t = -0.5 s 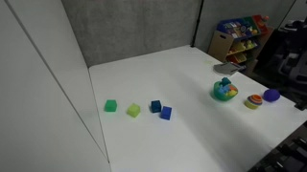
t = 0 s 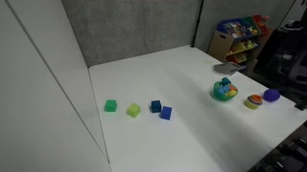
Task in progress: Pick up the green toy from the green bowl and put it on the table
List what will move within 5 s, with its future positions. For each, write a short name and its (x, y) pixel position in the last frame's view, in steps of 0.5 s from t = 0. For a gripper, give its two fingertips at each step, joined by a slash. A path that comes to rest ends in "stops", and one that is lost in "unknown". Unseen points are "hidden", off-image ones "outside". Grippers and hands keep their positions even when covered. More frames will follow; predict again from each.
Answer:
dark green animal toy: (225, 83) (225, 83) (225, 83) (225, 83) (225, 83) (225, 83) (225, 83) (225, 82) (223, 81) (222, 78) (223, 90)
gripper: (305, 67)/(286, 68) (277, 70)/(259, 71) (261, 69)/(244, 69) (251, 69)/(236, 71) (245, 70)/(231, 73) (237, 75)/(224, 78) (233, 78)/(221, 81) (229, 80)/(224, 81) (226, 77)/(224, 78) (227, 73)/(224, 73) (226, 87)/(224, 88)

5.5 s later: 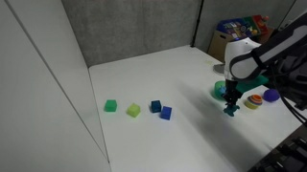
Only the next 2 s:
dark green animal toy: (231, 110) (235, 114) stops
gripper: (234, 105)/(232, 106) (239, 109)/(234, 111) (242, 99)/(230, 104) (248, 87)/(233, 93) (251, 73)/(235, 78)

